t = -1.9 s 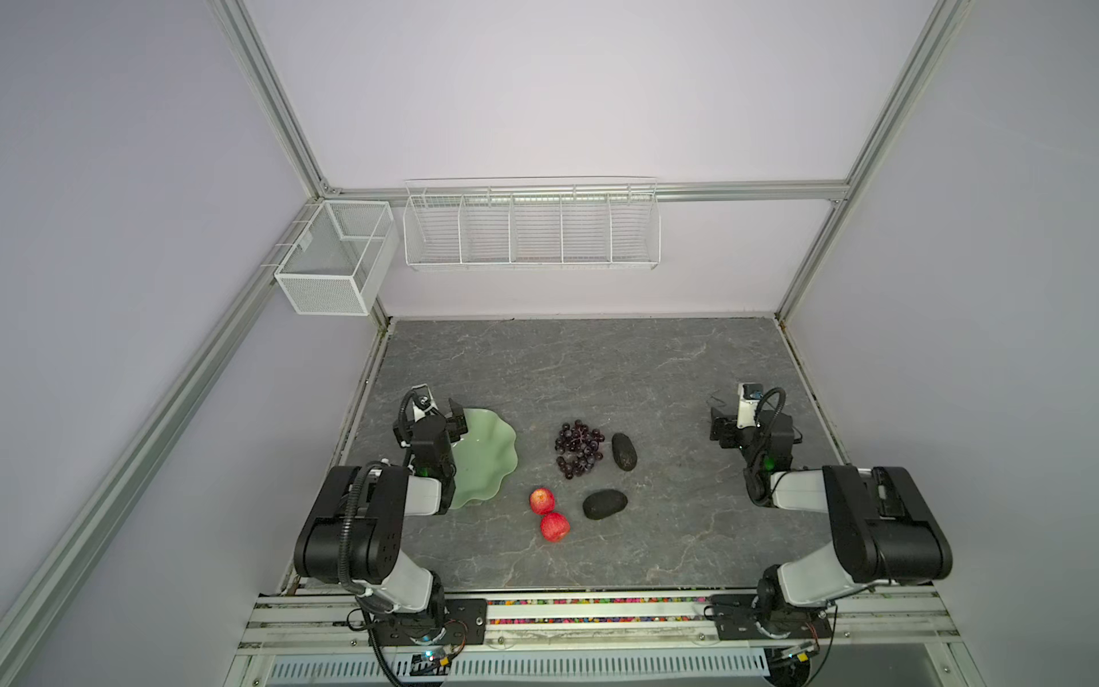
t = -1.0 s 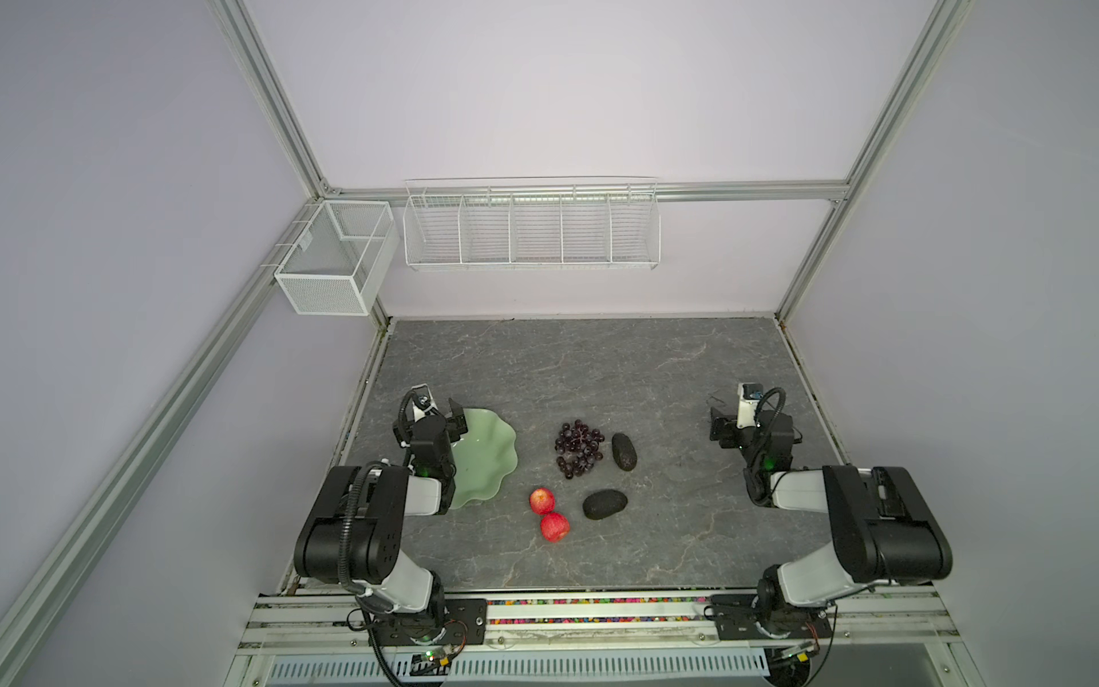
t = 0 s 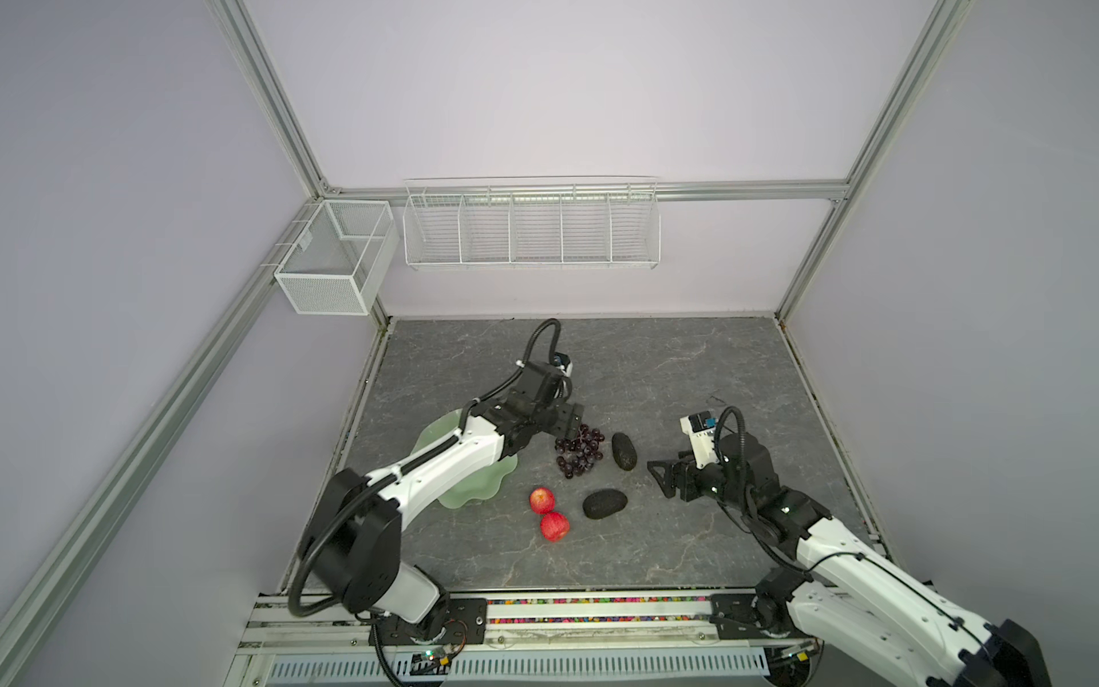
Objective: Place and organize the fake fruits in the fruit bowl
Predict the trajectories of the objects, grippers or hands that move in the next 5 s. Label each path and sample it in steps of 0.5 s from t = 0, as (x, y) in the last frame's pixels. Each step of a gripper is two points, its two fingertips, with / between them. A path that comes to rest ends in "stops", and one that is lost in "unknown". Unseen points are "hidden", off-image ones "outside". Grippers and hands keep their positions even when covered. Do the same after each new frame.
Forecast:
dark purple grape bunch: (579, 448) (579, 448) (579, 448) (579, 443) (566, 416) (512, 414) (472, 456) (469, 463) (466, 465) (471, 463) (479, 459)
robot's left gripper: (544, 401)/(580, 414) (579, 442)/(605, 451) (584, 447)/(601, 452) (596, 439)/(602, 441) (582, 408)/(586, 408) (512, 394)/(516, 394) (469, 450)/(473, 450) (463, 453)/(476, 451) (457, 457)/(482, 449) (463, 462)/(491, 452) (474, 459)/(499, 445)
robot's right gripper: (649, 465)/(679, 455) (651, 475)/(681, 464) (652, 474)/(683, 463) (652, 466)/(683, 457) (642, 453)/(673, 442) (615, 451)/(641, 435) (568, 473)/(588, 449) stops

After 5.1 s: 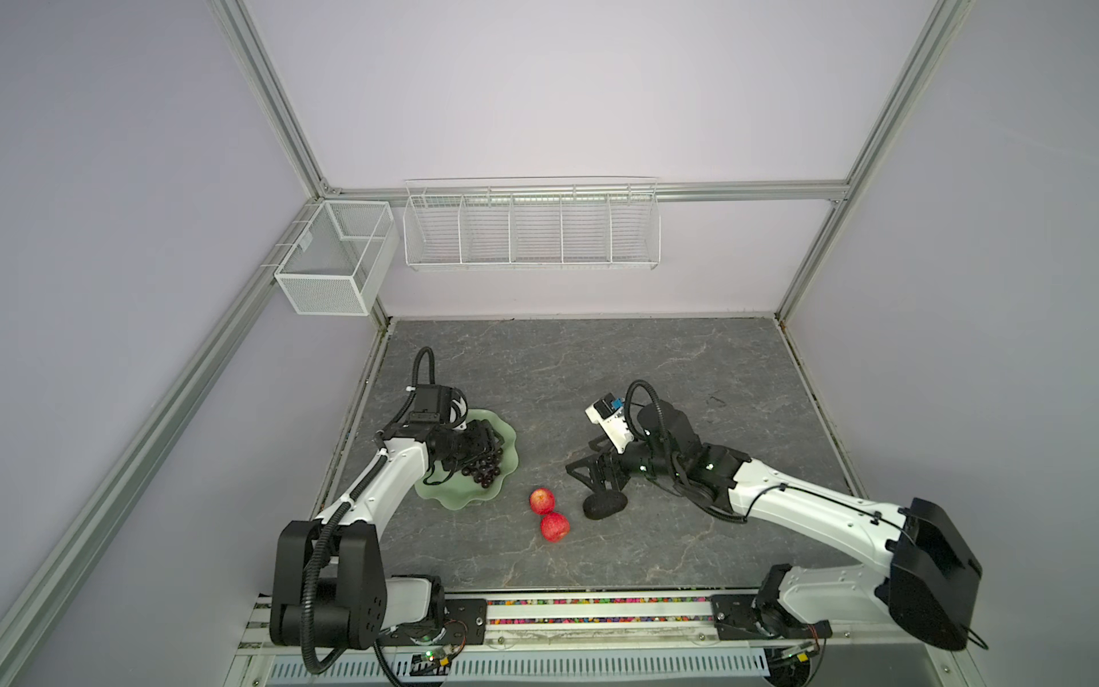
dark purple grape bunch: (481, 459) (487, 453) (490, 451) (493, 447) (490, 442) (478, 437) (465, 431) (479, 467) (472, 462) (478, 468) (479, 469)
robot's left gripper: (478, 454)/(502, 441) (482, 443)/(505, 433) (487, 443)/(507, 430) (489, 439)/(506, 427) (489, 436)/(505, 424) (483, 433)/(499, 420) (470, 422)/(484, 408) (466, 394)/(469, 383) (430, 414)/(452, 399) (432, 439)/(458, 423) (533, 442)/(563, 445)
robot's right gripper: (567, 469)/(589, 446) (554, 465)/(576, 442) (539, 467)/(560, 445) (508, 452)/(530, 433) (488, 445)/(499, 435) (487, 442)/(492, 438) (476, 444)/(479, 441) (479, 450)/(483, 448) (466, 453)/(477, 447) (472, 445)/(498, 430) (596, 471)/(627, 460)

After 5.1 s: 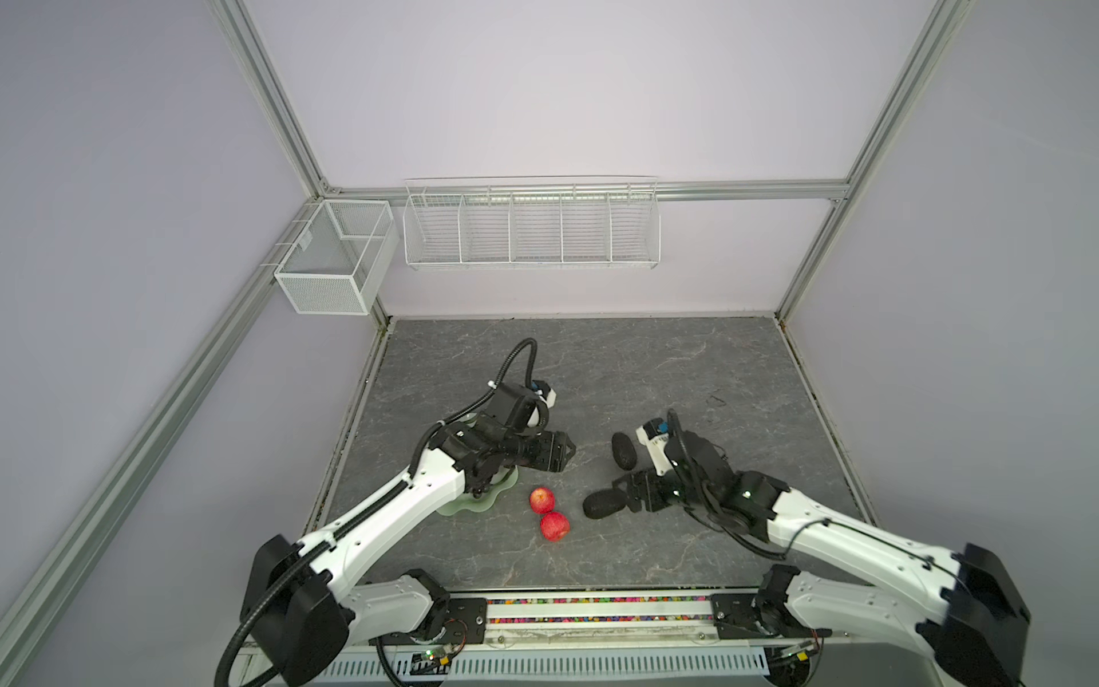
dark avocado: (604, 503) (604, 503) (603, 503) (601, 503) hidden (450, 471) (452, 472) hidden hidden hidden (452, 472)
robot's left gripper: (543, 446)/(574, 452) (583, 483)/(608, 507) (598, 488)/(618, 512) (602, 479)/(615, 493) (466, 441)/(487, 437) (435, 470)/(455, 462) (434, 461)/(463, 452) (591, 423)/(620, 424) (609, 447)/(635, 448) (604, 441)/(621, 441) (484, 425)/(503, 423)
robot's right gripper: (614, 486)/(645, 475) (665, 526)/(696, 519) (669, 522)/(701, 515) (658, 509)/(692, 499) (594, 496)/(621, 474) (567, 499)/(591, 473) (573, 493)/(599, 467) (650, 487)/(683, 481) (673, 496)/(707, 490) (652, 485)/(686, 478) (575, 468)/(604, 452)

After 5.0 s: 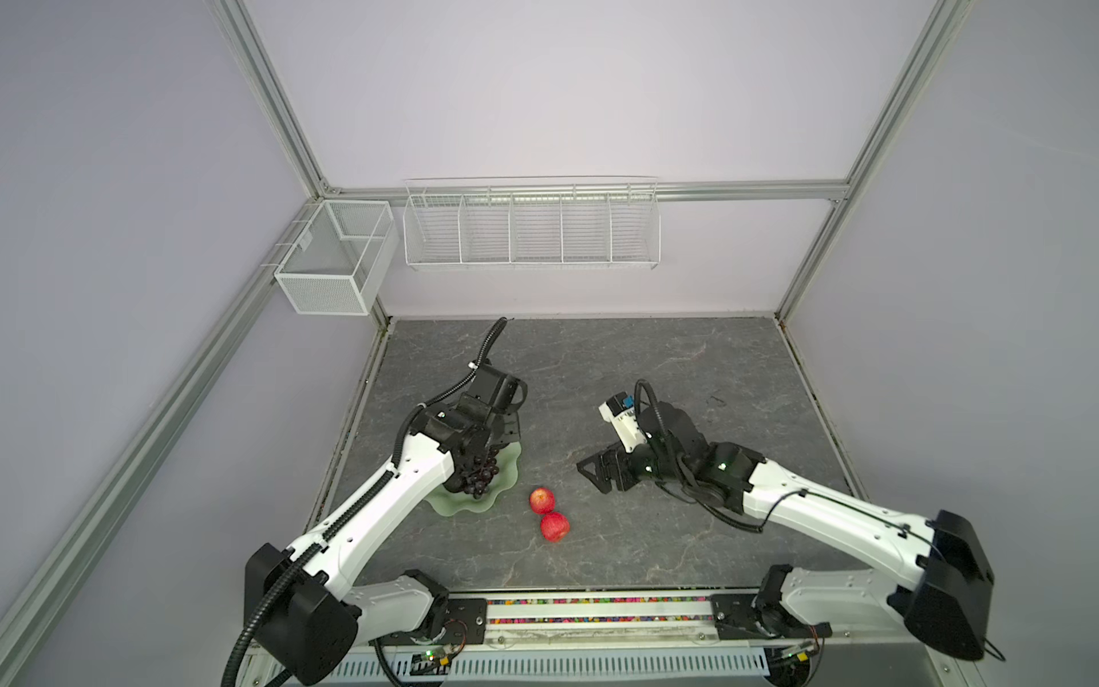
robot's left gripper: (489, 423)/(509, 421) (448, 439)/(467, 440) (442, 436)/(462, 438) (438, 440)/(466, 440) (504, 471)/(534, 473) (524, 494)/(554, 495) (529, 499)/(555, 499) (536, 462)/(557, 460) (466, 438)/(485, 433) (461, 437)/(489, 433) (489, 449)/(534, 450)
robot's right gripper: (578, 467)/(608, 451) (559, 471)/(587, 453) (560, 472)/(588, 452) (565, 468)/(594, 448) (591, 500)/(619, 481) (592, 513)/(620, 493) (588, 513)/(616, 492) (572, 499)/(600, 479) (542, 497)/(568, 474) (542, 497)/(568, 474) (580, 520)/(607, 499)

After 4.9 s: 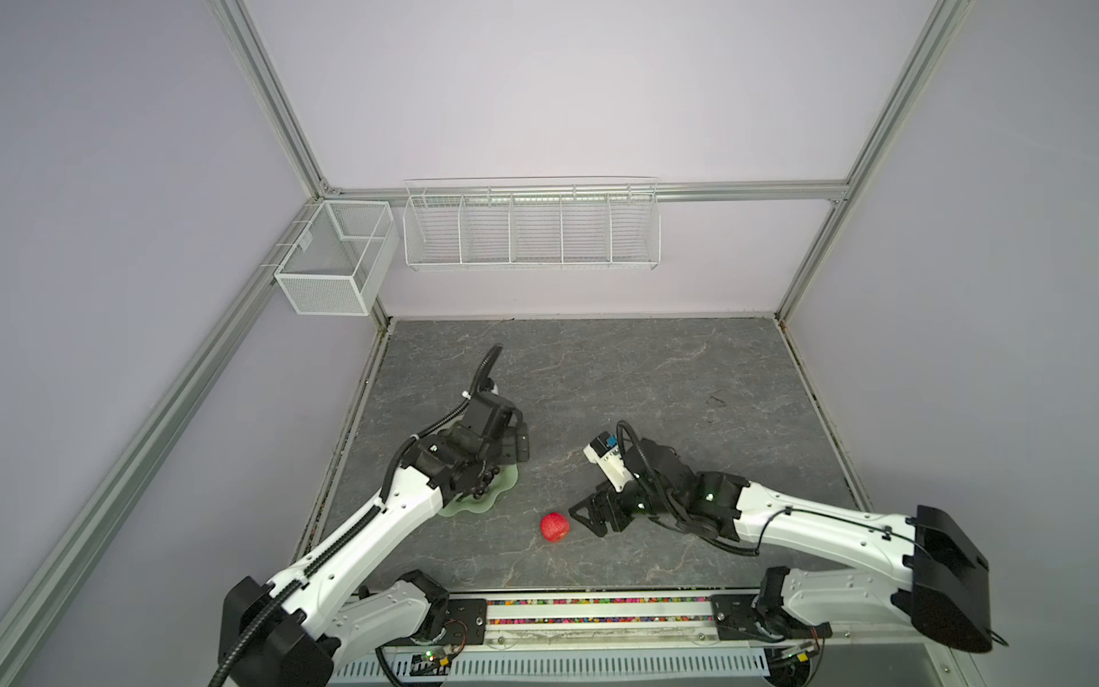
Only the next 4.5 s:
bright red apple: (555, 527) (555, 527) hidden hidden hidden (500, 476) stops
robot's left gripper: (477, 438)/(523, 435) (527, 507)/(567, 520) (546, 519)/(573, 529) (510, 463)/(530, 463) (481, 461)/(502, 459) (477, 457)/(516, 454) (415, 419)/(461, 406) stops
robot's right gripper: (571, 513)/(597, 491) (599, 542)/(627, 522) (603, 536)/(633, 516) (584, 515)/(614, 495) (577, 514)/(605, 493) (597, 483)/(627, 469) (737, 429)/(779, 436) (721, 421)/(760, 423) (715, 402)/(752, 402) unknown

